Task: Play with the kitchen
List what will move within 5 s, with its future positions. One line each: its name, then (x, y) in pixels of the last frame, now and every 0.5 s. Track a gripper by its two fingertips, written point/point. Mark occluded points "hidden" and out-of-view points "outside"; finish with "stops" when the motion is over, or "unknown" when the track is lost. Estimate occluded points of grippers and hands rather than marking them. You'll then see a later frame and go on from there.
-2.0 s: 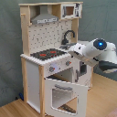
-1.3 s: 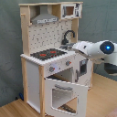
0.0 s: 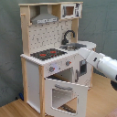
gripper: (82, 50)/(91, 55) (78, 51)/(86, 55) (73, 53)/(81, 55) (69, 55)/(76, 57) (67, 62)/(73, 61) (66, 70)/(71, 68) (67, 77)/(71, 73) (69, 82)/(72, 80) (69, 86)/(72, 84) (68, 87)/(71, 88) (68, 88)/(70, 90)

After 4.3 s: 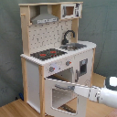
white oven door with window and grey handle: (65, 101) (65, 101) (65, 101) (65, 101) (65, 101) (65, 101) (65, 101) (65, 101) (65, 98) (65, 95) (63, 93)
gripper: (68, 87)/(72, 87) (68, 87)/(71, 89) (67, 89)/(70, 93) (67, 91)/(70, 97) (68, 92)/(70, 99) (69, 90)/(71, 99) (72, 89)/(73, 99) (74, 89)/(75, 99) (76, 84)/(76, 94) (76, 79)/(77, 89) (73, 76)/(74, 85)

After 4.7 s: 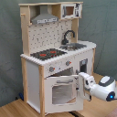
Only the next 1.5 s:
white oven door with window and grey handle: (64, 94) (63, 93) (61, 91) (59, 90)
gripper: (75, 78)/(76, 88) (72, 76)/(73, 85) (69, 76)/(71, 85) (67, 74)/(70, 82)

